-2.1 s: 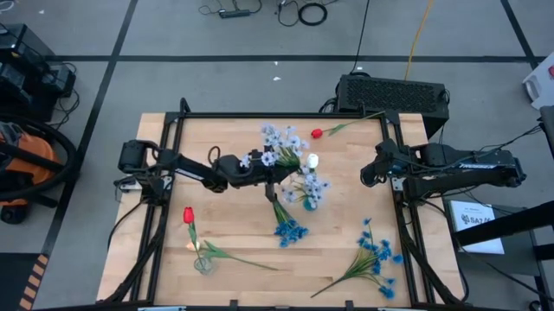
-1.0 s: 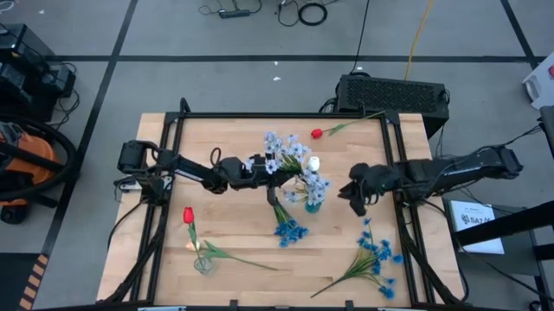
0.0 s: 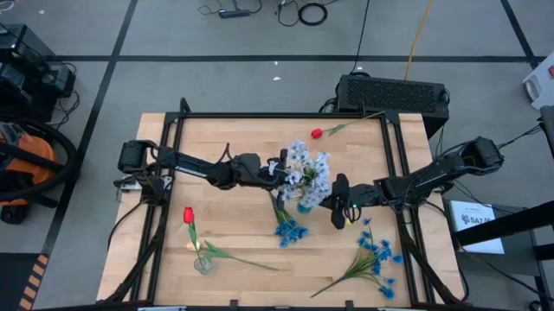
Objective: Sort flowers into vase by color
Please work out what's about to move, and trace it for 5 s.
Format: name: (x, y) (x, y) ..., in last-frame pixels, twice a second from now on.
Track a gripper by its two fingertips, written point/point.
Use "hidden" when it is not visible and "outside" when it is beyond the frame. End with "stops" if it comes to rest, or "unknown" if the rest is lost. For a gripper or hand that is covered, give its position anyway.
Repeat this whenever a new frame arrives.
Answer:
pale blue flower bunch: (299, 169) (302, 176) (294, 176) (289, 173) stops
red tulip: (341, 126) (341, 126) (341, 126) (341, 126) (341, 126) (341, 126) (341, 126) (341, 126) (341, 126) (331, 113) (319, 97)
robot's left gripper: (311, 182)/(311, 182) (309, 189)/(309, 190) (308, 181)/(308, 190) (285, 175)/(285, 184) (257, 165)/(257, 174) (234, 170)/(237, 178) (235, 168)/(239, 174) (238, 165)/(242, 171) (238, 165)/(242, 170) (238, 165)/(242, 171) (242, 154)/(247, 159)
robot's right gripper: (316, 202)/(316, 201) (314, 200)/(314, 198) (314, 200)/(314, 199) (314, 200)/(314, 198) (315, 192)/(315, 191) (333, 151)/(334, 150) (342, 127)/(343, 126) (345, 129)/(345, 123) (344, 127)/(343, 119) (346, 134)/(346, 133) (339, 119)/(339, 119)

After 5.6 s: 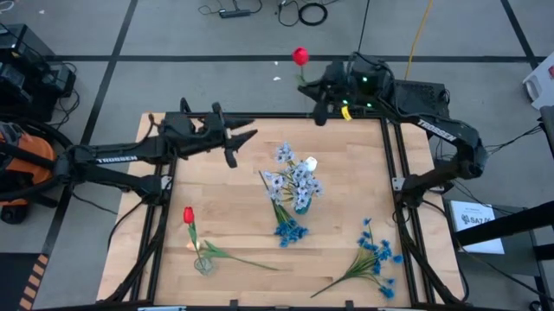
red tulip: (304, 78) (268, 96) (242, 106) (229, 104) (216, 102) (207, 138) (199, 175) (196, 202) (184, 241) (187, 251) (185, 248)
robot's left gripper: (253, 120)/(256, 130) (252, 108)/(256, 119) (252, 109)/(256, 119) (256, 117)/(257, 118) (230, 116)/(230, 116) (201, 149)/(201, 149) (208, 185)/(208, 185) (214, 215)/(214, 215) (199, 257)/(199, 257) (190, 259)/(190, 259) (186, 253)/(186, 253)
robot's right gripper: (297, 86)/(297, 86) (251, 103)/(251, 103) (244, 113)/(244, 113) (245, 115)/(245, 113) (277, 102)/(281, 91) (337, 103)/(340, 99) (338, 142)/(338, 142) (330, 163)/(330, 163) (331, 179)/(331, 179) (320, 182)/(320, 182) (309, 188)/(309, 188)

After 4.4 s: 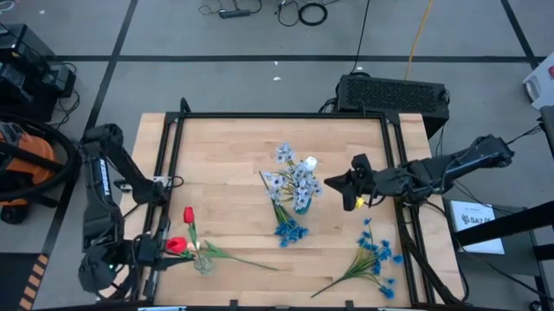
red tulip: (188, 252) (185, 248) (183, 244) (190, 242) (191, 240) (190, 243) (190, 246) (190, 246) (191, 241) stops
robot's right gripper: (323, 181)/(323, 181) (310, 188)/(310, 188) (308, 186)/(308, 186) (308, 188)/(308, 188) (320, 206)/(320, 206) (340, 219)/(340, 219) (351, 259)/(351, 259) (359, 276)/(361, 276) (355, 278)/(358, 278) (346, 275)/(356, 275) (344, 280)/(356, 281)

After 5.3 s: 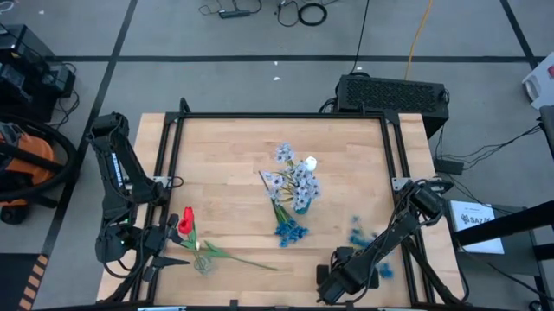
bright blue cornflower bunch: (359, 258) (348, 245) (348, 237) (347, 235) (353, 206) (363, 158) (373, 110) (370, 75) (256, 116) (193, 146) (175, 159)
robot's left gripper: (195, 250)/(190, 264) (195, 250)/(189, 264) (191, 252)/(184, 265) (186, 246)/(178, 258) (185, 213)/(181, 225) (190, 189)/(189, 201) (191, 167)/(194, 179) (196, 168)/(198, 180) (193, 166)/(191, 180) (196, 178)/(193, 193) (202, 177)/(199, 191)
robot's right gripper: (343, 279)/(348, 280) (349, 267)/(349, 267) (355, 257)/(355, 257) (354, 259)/(354, 259) (355, 257)/(355, 257) (360, 221)/(360, 221) (362, 152)/(362, 152) (351, 108)/(351, 108) (258, 152)/(258, 152) (209, 176)/(209, 176) (203, 182)/(203, 182)

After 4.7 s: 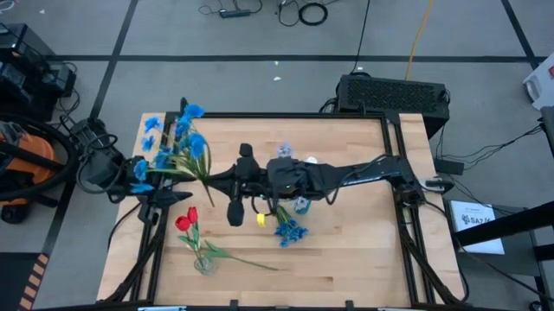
red tulip: (190, 239) (190, 239) (190, 239) (190, 239) (189, 239) (189, 239) (191, 240) (193, 240) (192, 239) (218, 252) (209, 258)
red tulip: (195, 233) (195, 233) (195, 233) (194, 233) (194, 233) (193, 233) (195, 233) (197, 233) (197, 233) (211, 239) (207, 262)
clear glass vase: (203, 264) (203, 264) (203, 264) (203, 264) (203, 264) (203, 264) (203, 264) (203, 264) (203, 264) (206, 263) (208, 254)
bright blue cornflower bunch: (176, 155) (174, 162) (174, 168) (156, 165) (138, 161) (122, 159) (140, 181) (159, 216) (169, 248) (174, 254) (167, 253)
robot's left gripper: (196, 179)/(193, 194) (206, 177)/(203, 191) (213, 177)/(212, 184) (206, 178)/(206, 178) (180, 180)/(180, 181) (171, 186)/(171, 187) (178, 198)/(178, 198) (191, 240)/(191, 240) (199, 263)/(199, 263) (203, 264)/(203, 265) (198, 265)/(198, 265)
robot's right gripper: (205, 180)/(205, 179) (203, 183)/(203, 183) (206, 186)/(206, 186) (210, 184)/(212, 178) (256, 168)/(260, 162) (310, 182)/(310, 182) (317, 223)/(317, 223) (317, 250)/(317, 250) (315, 246)/(315, 246) (310, 249)/(310, 249) (305, 250)/(305, 250)

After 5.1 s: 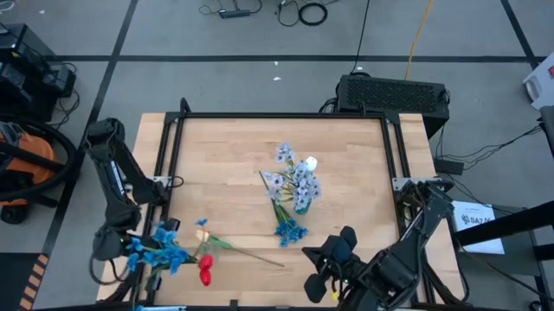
red tulip: (205, 268) (208, 267) (209, 267) (203, 265) (192, 263) stops
bright blue cornflower bunch: (164, 253) (156, 239) (159, 239) (172, 235) (177, 234) (173, 232) (165, 221) (168, 220) (180, 230) (182, 231) (185, 233)
robot's left gripper: (195, 263)/(195, 263) (187, 250)/(187, 250) (193, 252)/(192, 252) (200, 249)/(200, 249) (204, 245)/(203, 246) (201, 246)/(201, 247) (190, 238)/(190, 238) (198, 231)/(198, 231) (207, 239)/(207, 240) (209, 237)/(209, 238) (210, 236)/(206, 244)
robot's right gripper: (303, 248)/(303, 248) (288, 242)/(288, 242) (281, 243)/(281, 243) (280, 243)/(280, 243) (280, 243)/(280, 243) (277, 238)/(277, 238) (277, 237)/(277, 237) (274, 237)/(274, 237) stops

